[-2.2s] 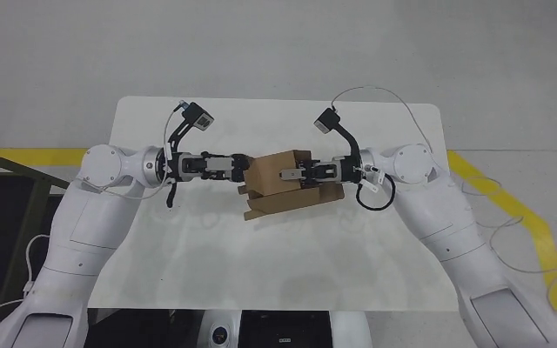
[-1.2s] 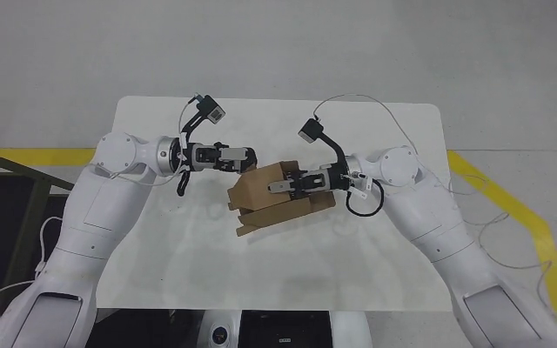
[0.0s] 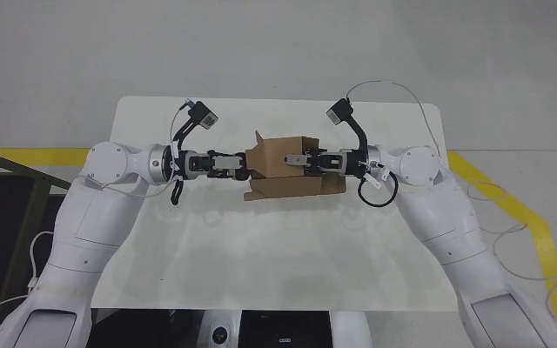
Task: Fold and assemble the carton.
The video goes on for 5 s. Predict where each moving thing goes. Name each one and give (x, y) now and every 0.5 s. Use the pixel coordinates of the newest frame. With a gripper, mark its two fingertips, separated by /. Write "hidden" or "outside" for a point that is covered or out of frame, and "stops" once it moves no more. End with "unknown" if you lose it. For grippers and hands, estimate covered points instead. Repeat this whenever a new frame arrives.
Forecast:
brown cardboard carton: (290, 169) (290, 162) (298, 150) (303, 144) (304, 143) (303, 144) (304, 149) (303, 159) (304, 152) (304, 145) (300, 139)
robot's left gripper: (251, 167)/(240, 162) (256, 167)/(246, 160) (274, 140)/(267, 123) (272, 117)/(271, 95) (272, 117)/(271, 95) (272, 117)/(271, 95) (269, 110)/(270, 89) (268, 132)/(265, 120) (271, 156)/(271, 152) (271, 163)/(268, 157) (277, 167)/(274, 162)
robot's right gripper: (284, 160)/(284, 160) (283, 154)/(283, 154) (288, 141)/(288, 141) (293, 136)/(293, 136) (293, 136)/(293, 136) (293, 136)/(293, 136) (294, 144)/(294, 144) (294, 158)/(294, 158) (295, 156)/(295, 156) (297, 142)/(297, 142) (288, 140)/(288, 141)

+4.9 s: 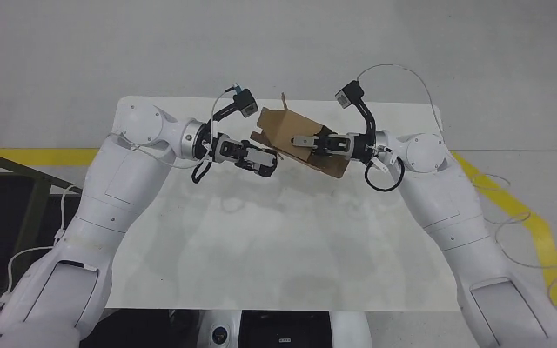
brown cardboard carton: (301, 141) (300, 137) (309, 147) (310, 157) (303, 162) (299, 162) (296, 160) (303, 146) (310, 132) (313, 127) (314, 135)
robot's left gripper: (276, 166)/(273, 161) (279, 166)/(276, 160) (260, 143)/(251, 137) (259, 146)/(253, 136) (268, 150)/(259, 136) (275, 153)/(259, 135) (276, 153)/(261, 135) (269, 150)/(255, 135) (273, 153)/(260, 138) (274, 154)/(261, 139) (268, 148)/(252, 132)
robot's right gripper: (291, 140)/(291, 141) (282, 143)/(282, 143) (301, 152)/(301, 152) (302, 162)/(302, 162) (296, 165)/(296, 165) (288, 166)/(288, 166) (285, 166)/(285, 166) (300, 146)/(300, 146) (299, 132)/(299, 132) (302, 125)/(302, 125) (306, 128)/(306, 128)

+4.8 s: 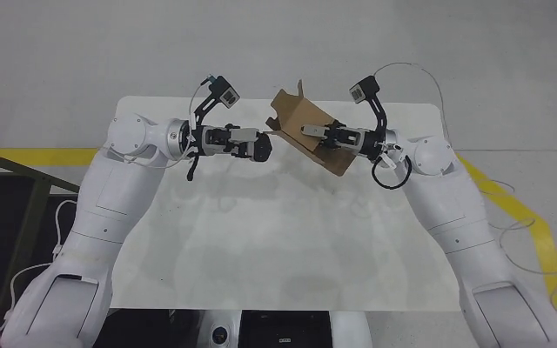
brown cardboard carton: (311, 131) (311, 146) (301, 159) (295, 159) (296, 155) (312, 136) (308, 136) (299, 148) (294, 153) (295, 155) (293, 175)
robot's left gripper: (271, 149)/(257, 134) (257, 139)/(239, 122) (266, 146)/(251, 130) (271, 149)/(256, 132) (269, 146)/(254, 130) (266, 146)/(252, 130) (268, 144)/(252, 128) (268, 144)/(252, 128) (271, 147)/(256, 131) (272, 148)/(256, 133) (253, 131)/(234, 114)
robot's right gripper: (301, 129)/(301, 129) (308, 148)/(308, 148) (292, 162)/(292, 162) (284, 166)/(284, 166) (286, 160)/(286, 160) (304, 131)/(304, 131) (296, 134)/(296, 134) (285, 152)/(285, 152) (282, 156)/(282, 156) (284, 156)/(283, 156) (286, 179)/(286, 179)

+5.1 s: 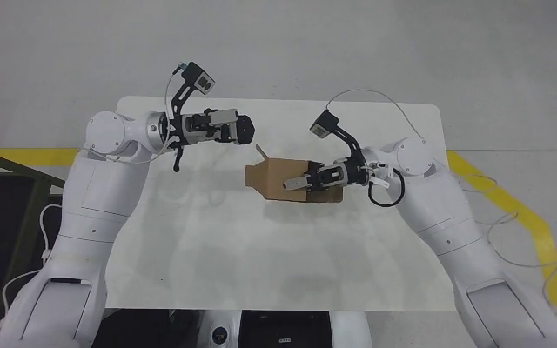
brown cardboard carton: (292, 180) (290, 179) (292, 172) (294, 170) (298, 168) stops
robot's left gripper: (254, 130)/(236, 114) (264, 137)/(248, 121) (267, 145)/(249, 129) (274, 149)/(258, 133) (255, 131)/(235, 115) (259, 131)/(234, 120) (259, 135)/(248, 124) (253, 144)/(254, 136) (256, 143)/(259, 138) (261, 147)/(267, 144) (262, 148)/(266, 143)
robot's right gripper: (283, 186)/(283, 186) (277, 190)/(277, 190) (282, 173)/(282, 173) (280, 173)/(280, 173) (289, 166)/(289, 166) (286, 167)/(286, 167) (285, 166)/(285, 166) (285, 166)/(285, 166) (283, 168)/(283, 168) (279, 168)/(279, 168) (278, 167)/(278, 167)

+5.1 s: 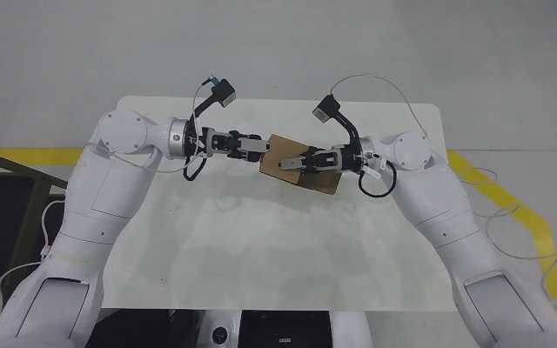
brown cardboard carton: (299, 164) (298, 162) (298, 162) (300, 163) (300, 164) (299, 165) (302, 170) (308, 178) (314, 186) (309, 187) (304, 186)
robot's left gripper: (262, 150)/(267, 147) (255, 152)/(266, 147) (250, 151)/(260, 143) (254, 156)/(264, 148) (259, 160)/(270, 153) (264, 161)/(272, 154) (262, 159)/(271, 152) (247, 143)/(258, 157) (241, 144)/(257, 171) (238, 149)/(255, 179) (240, 156)/(258, 196)
robot's right gripper: (278, 165)/(278, 165) (282, 164)/(282, 164) (285, 164)/(285, 164) (283, 165)/(283, 165) (282, 165)/(282, 165) (280, 167)/(280, 167) (282, 165)/(282, 165) (291, 176)/(291, 176) (292, 188)/(292, 188) (291, 177)/(297, 185) (305, 172)/(302, 185)

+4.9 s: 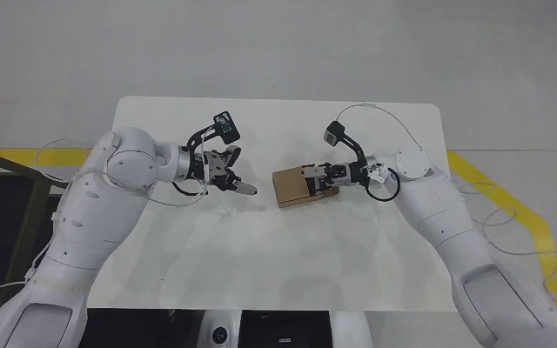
robot's left gripper: (238, 155)/(256, 194) (243, 155)/(260, 197) (244, 153)/(263, 196) (257, 154)/(270, 205) (267, 163)/(276, 214) (275, 166)/(282, 216) (274, 167)/(281, 216) (274, 167)/(281, 216) (263, 163)/(271, 213) (274, 170)/(280, 220) (274, 171)/(279, 220)
robot's right gripper: (304, 172)/(302, 185) (306, 170)/(303, 182) (304, 172)/(301, 184) (308, 167)/(298, 183) (308, 165)/(296, 186) (297, 169)/(285, 188) (290, 169)/(281, 188) (289, 171)/(283, 191) (299, 175)/(295, 192) (301, 169)/(285, 190) (289, 174)/(282, 194)

